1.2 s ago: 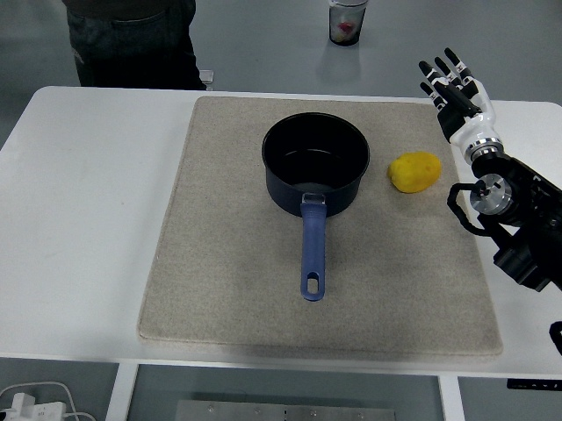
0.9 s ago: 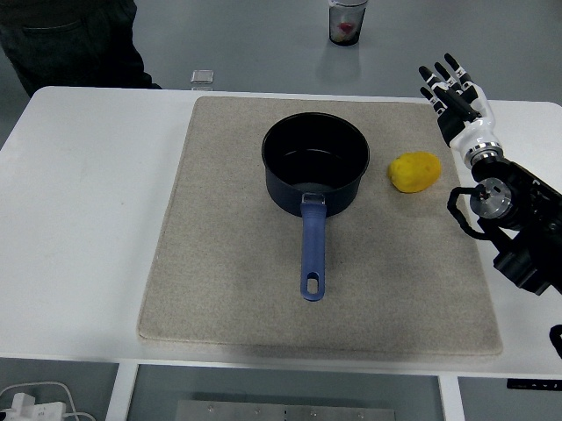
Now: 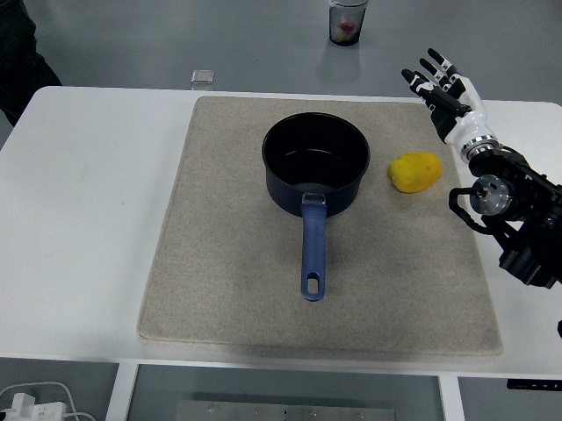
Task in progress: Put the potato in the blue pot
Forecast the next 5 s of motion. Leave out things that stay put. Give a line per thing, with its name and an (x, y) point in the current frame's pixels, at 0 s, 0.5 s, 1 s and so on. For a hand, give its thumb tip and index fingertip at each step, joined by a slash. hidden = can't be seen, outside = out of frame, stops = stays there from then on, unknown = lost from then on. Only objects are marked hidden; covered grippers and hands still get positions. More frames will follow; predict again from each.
yellow potato: (414, 172) (414, 172) (414, 172) (414, 172) (414, 172) (414, 172) (414, 172) (410, 170) (406, 155) (400, 115) (378, 91)
black and white robot hand: (404, 72)/(430, 51) (371, 102)/(389, 59) (376, 139)/(376, 88) (402, 154)/(392, 104) (423, 177)/(408, 128) (428, 185)/(415, 135) (428, 186)/(416, 141) (422, 184)/(412, 149) (419, 170)/(408, 135) (413, 133)/(402, 94) (392, 109)/(380, 68)

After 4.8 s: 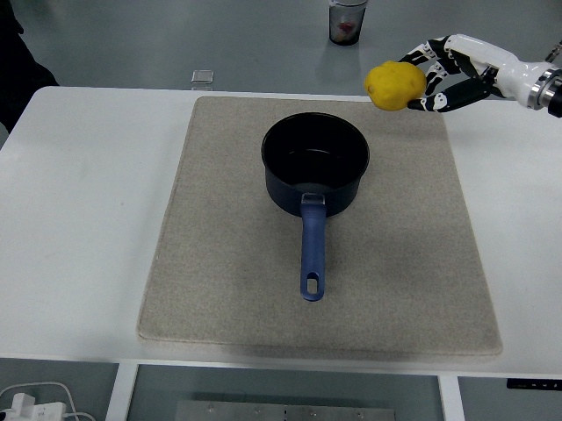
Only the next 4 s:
yellow potato: (395, 85) (337, 104) (307, 117) (308, 126) (308, 125) (316, 154) (318, 162) stops
black and white robot hand: (409, 104)/(398, 62) (353, 121)/(338, 81) (327, 131)/(307, 94) (326, 142)/(308, 105) (326, 141)/(309, 104) (329, 132)/(317, 76) (364, 85)/(374, 35) (414, 38)/(438, 16) (434, 16)/(457, 13)

